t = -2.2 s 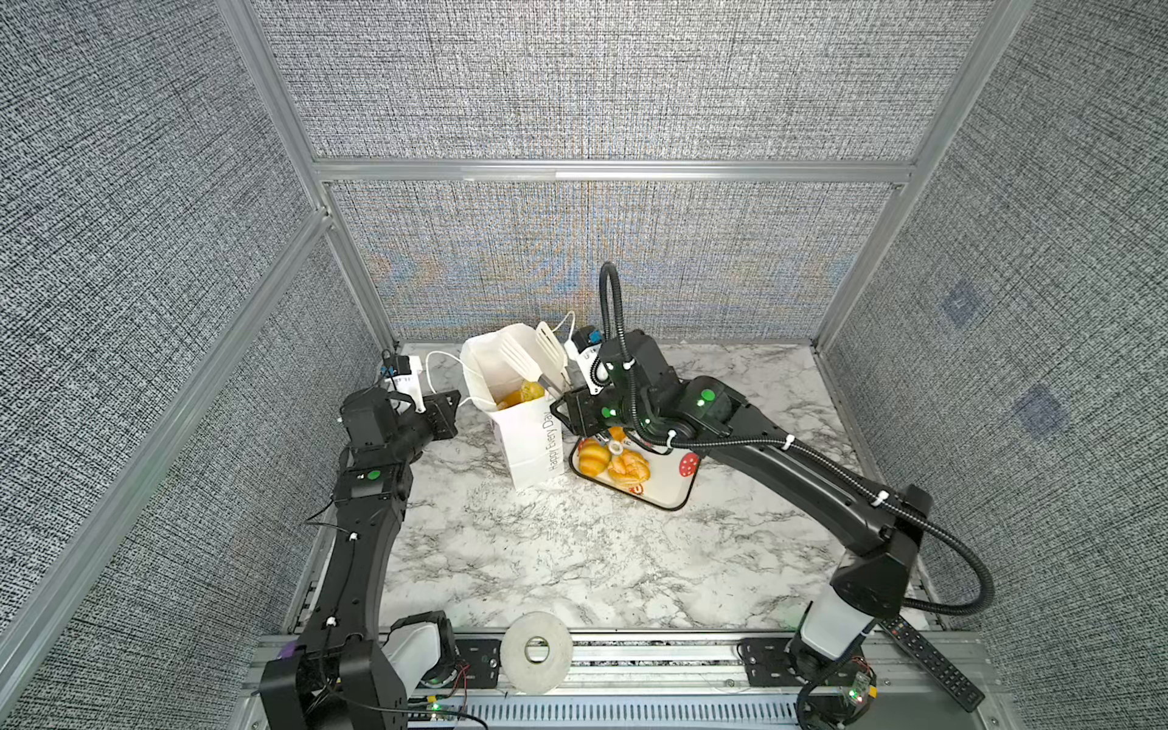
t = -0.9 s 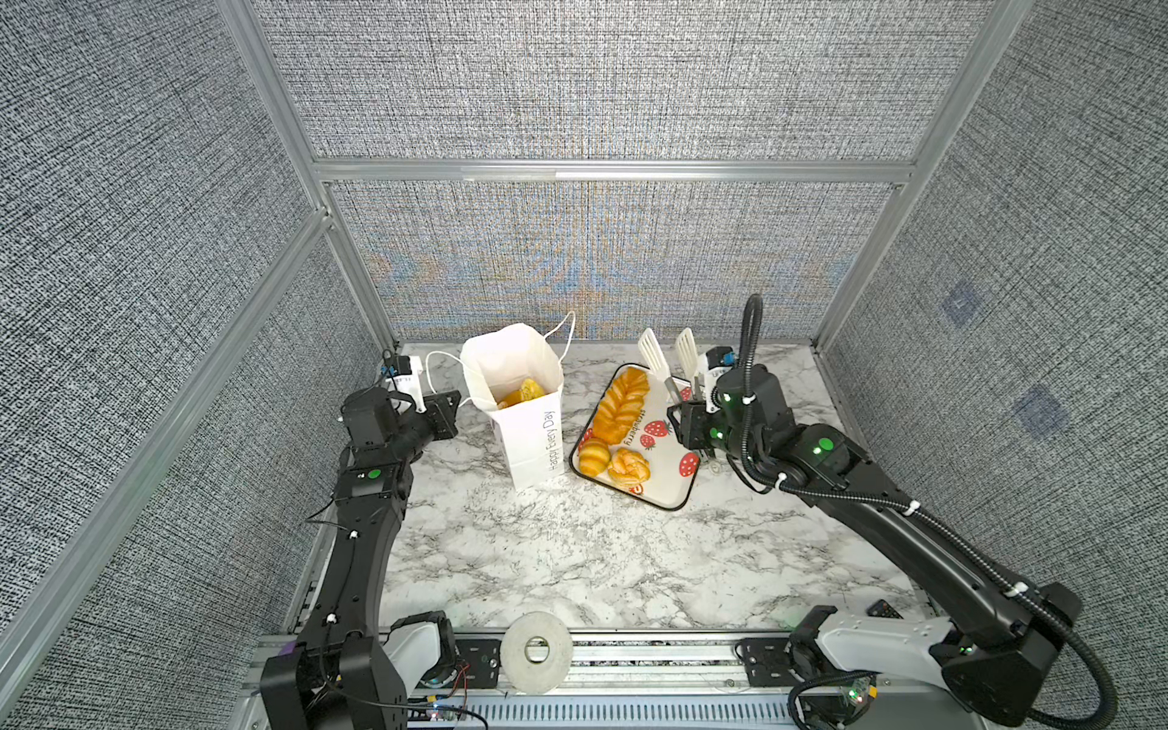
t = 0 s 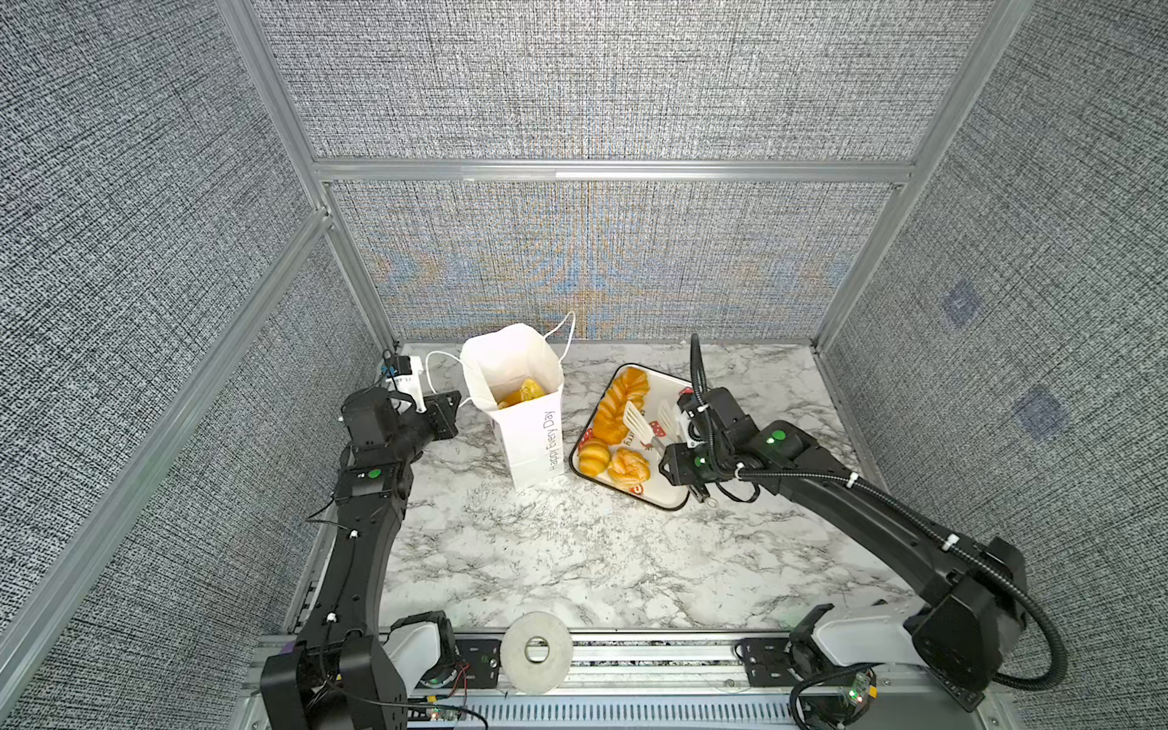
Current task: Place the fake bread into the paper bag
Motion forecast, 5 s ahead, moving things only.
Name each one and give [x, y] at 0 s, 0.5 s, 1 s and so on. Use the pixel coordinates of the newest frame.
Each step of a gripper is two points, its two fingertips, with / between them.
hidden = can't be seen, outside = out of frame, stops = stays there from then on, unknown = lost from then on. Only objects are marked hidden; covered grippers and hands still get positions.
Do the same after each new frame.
oval golden pastry: [630, 467] [630, 467] [630, 467] [630, 467] [630, 467] [630, 467] [632, 465] [633, 465] [632, 459] [633, 426] [631, 393]
right gripper: [628, 409]/[662, 403] [621, 433]/[655, 425] [615, 446]/[650, 438] [613, 451]/[647, 444] [613, 456]/[646, 448] [612, 459]/[645, 449] [609, 464]/[642, 448] [607, 462]/[638, 446] [614, 452]/[636, 443] [618, 422]/[639, 414] [618, 390]/[642, 383]

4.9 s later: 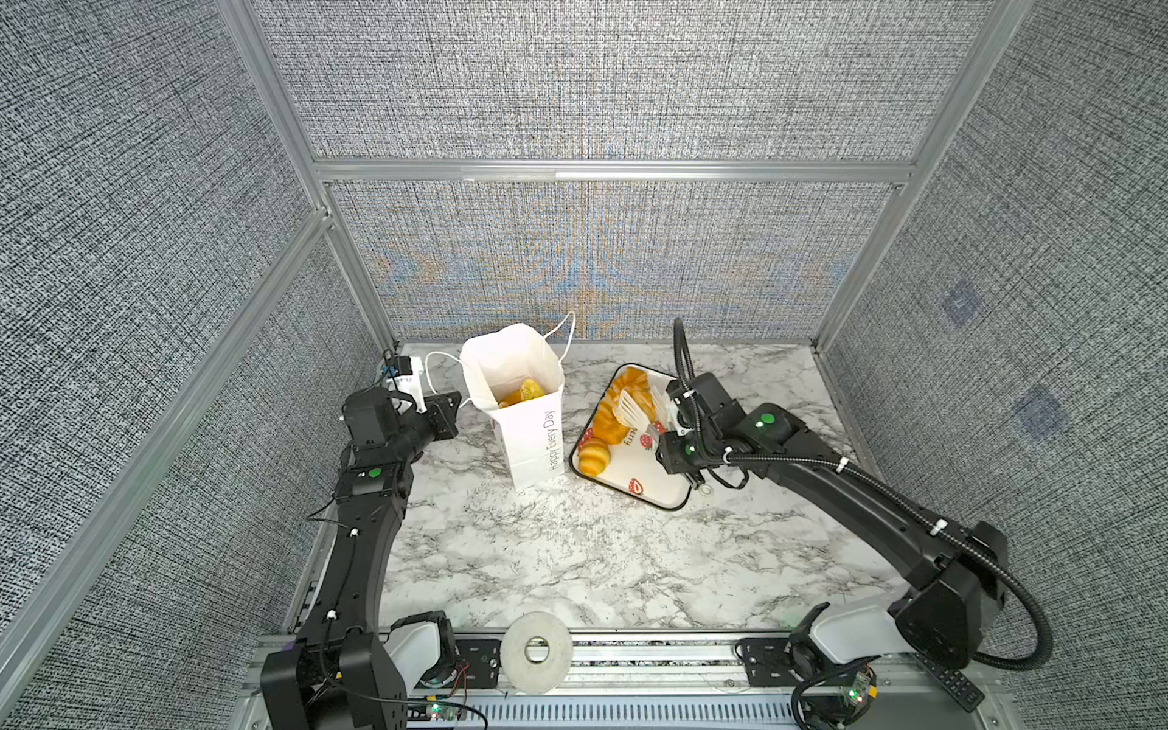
oval golden pastry: [633, 400] [622, 365] [608, 343] [579, 337] [542, 334] [524, 328] [514, 337] [512, 360] [510, 382] stops
right gripper: [620, 398]/[642, 391] [608, 358]/[639, 350] [597, 336]/[631, 328] [568, 331]/[604, 322] [531, 329]/[566, 318] [513, 322]/[547, 311] [501, 323]/[536, 312] [495, 326]/[533, 317] [488, 329]/[530, 321] [491, 324]/[536, 316] [504, 314]/[551, 305]

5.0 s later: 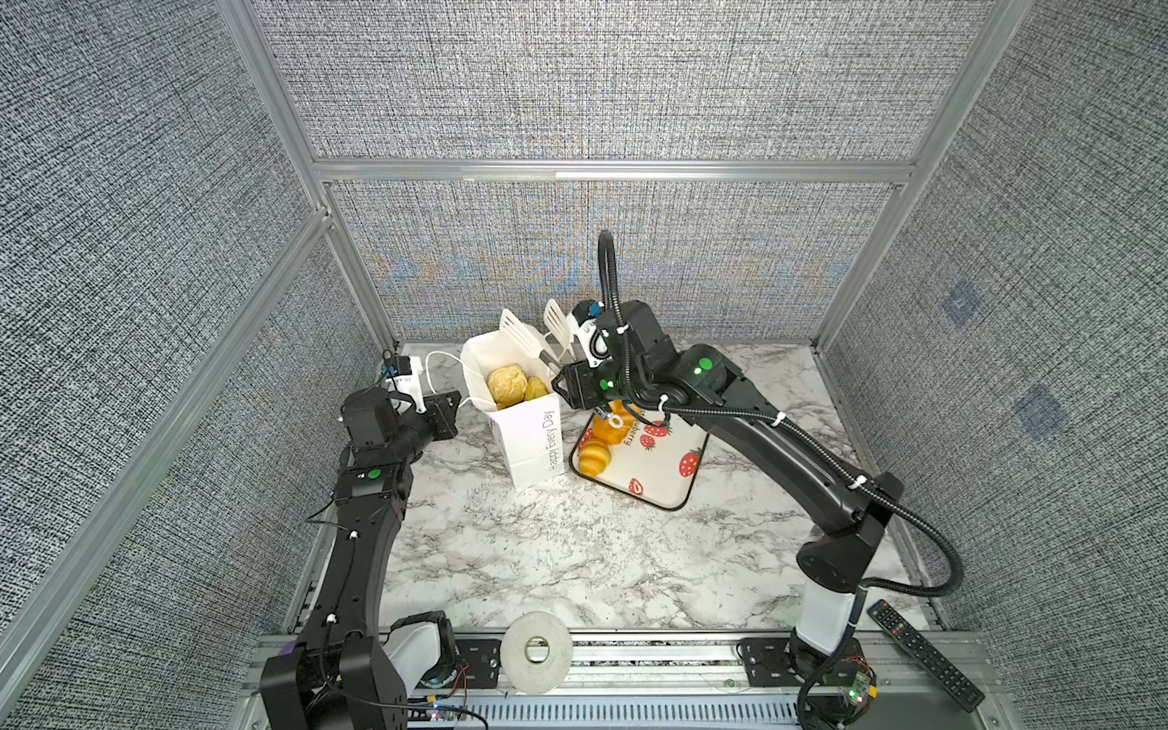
right gripper: [504, 314]/[551, 305] [542, 321]/[587, 308] [577, 338]/[623, 327] [590, 369]/[633, 360] [587, 407]/[627, 402] [587, 430]/[626, 430] [585, 441]/[620, 443] stops

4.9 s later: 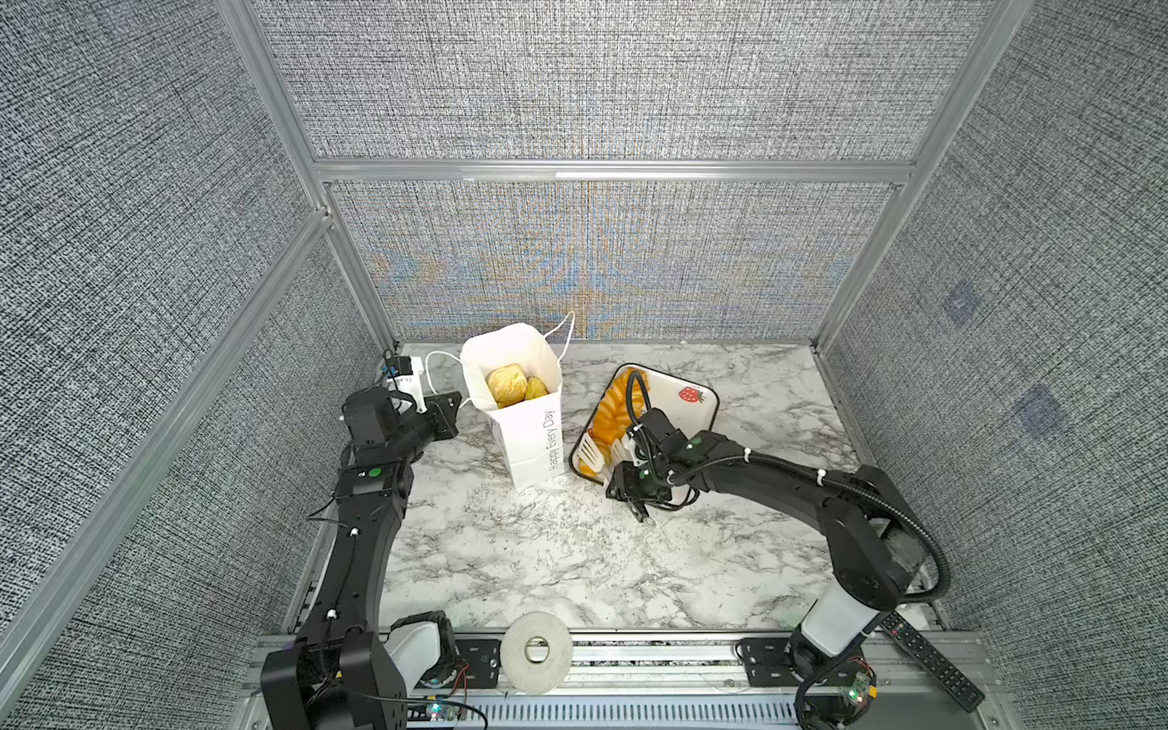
small striped bread roll: [593, 458] [597, 452] [600, 445] [614, 411] [617, 381] [592, 369] [570, 361] [555, 359] [542, 359] stops
right gripper: [584, 440]/[613, 443] [590, 434]/[616, 437] [597, 429]/[619, 431] [612, 397]/[632, 398] [619, 367]/[637, 369] [597, 353]/[615, 355] [577, 345]/[596, 346] [560, 344]/[579, 346] [546, 345]/[566, 346] stops

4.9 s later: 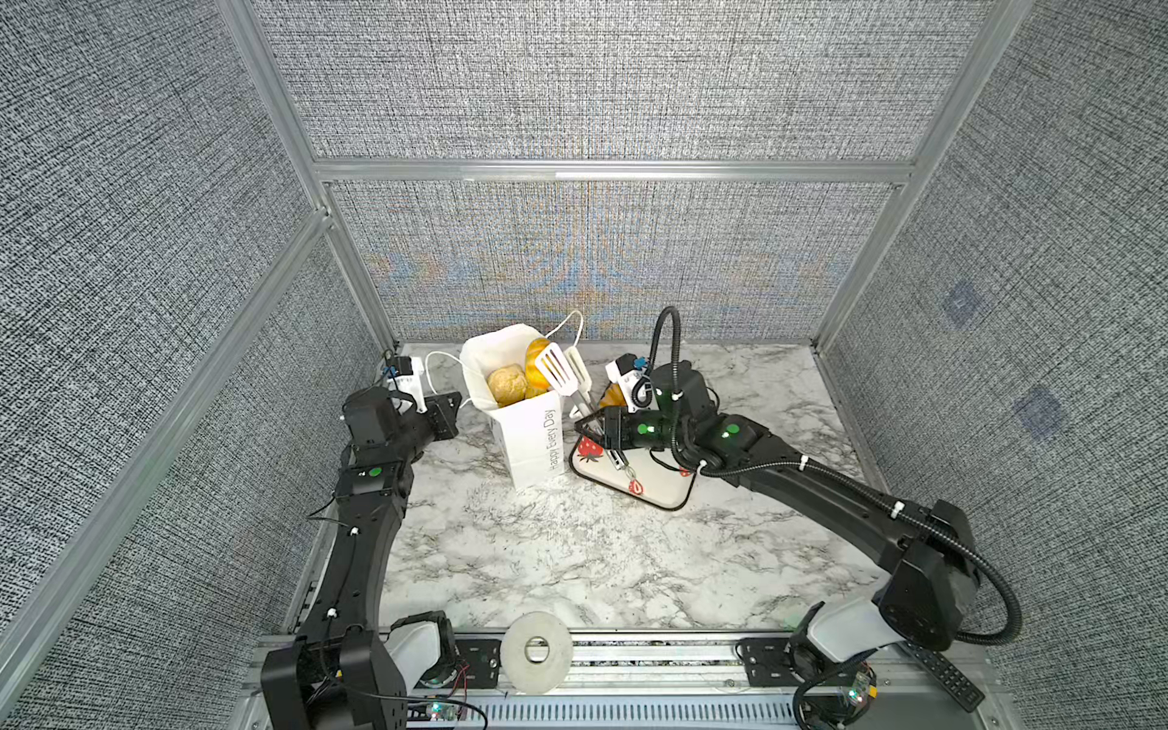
small striped bread roll: [544, 363] [539, 375] [533, 388] stops
right gripper: [546, 350]/[571, 350] [540, 349]/[568, 350] [535, 347]/[565, 349] [542, 340]/[575, 342] [558, 328]/[593, 330] [599, 323]/[631, 327] [629, 328]/[659, 338] [645, 346]/[672, 360] [645, 367]/[668, 383] [640, 379]/[661, 396] [635, 386]/[655, 404]

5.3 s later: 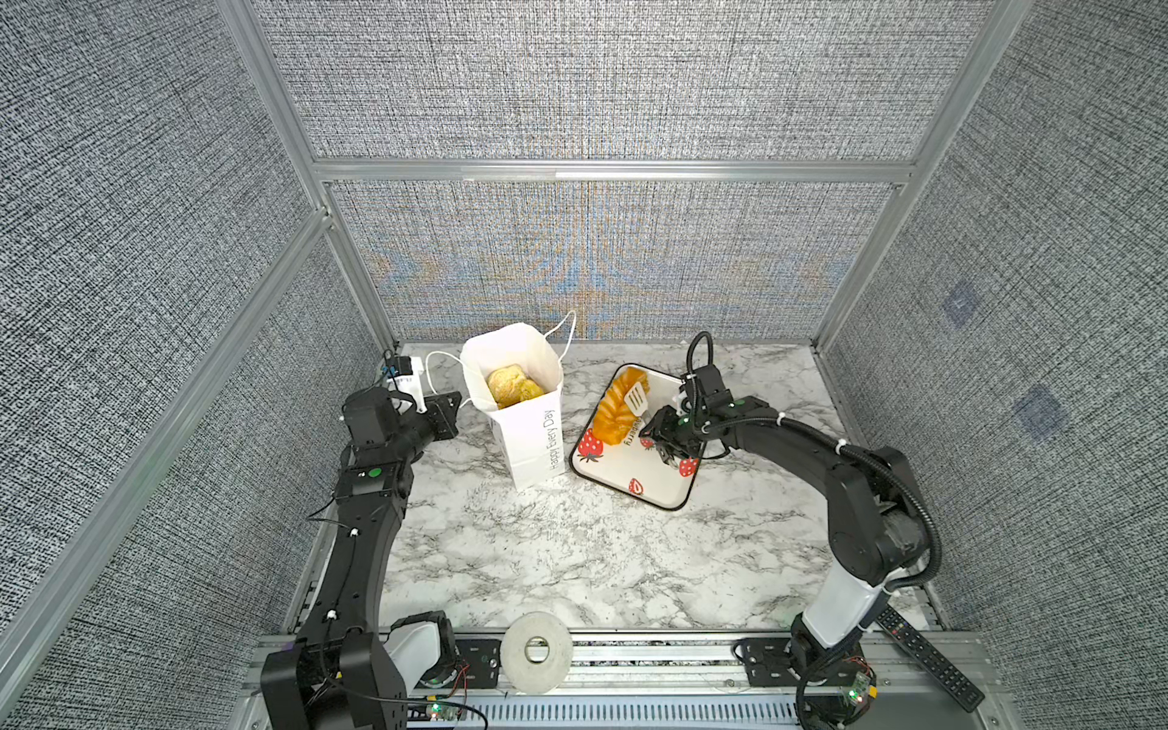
long braided loaf: [620, 405] [620, 405] [620, 405] [620, 405] [620, 405] [622, 408] [624, 407] [621, 376] [618, 346] [589, 322] [546, 305]
right gripper: [633, 389]/[652, 407] [629, 390]/[647, 410] [628, 391]/[645, 412] [632, 393]/[643, 410] [636, 397]/[641, 407] [639, 399]/[642, 408] [640, 396]/[644, 405] [639, 366]/[643, 377] [637, 337]/[643, 349] [609, 311]/[616, 324] [569, 292]/[579, 305]

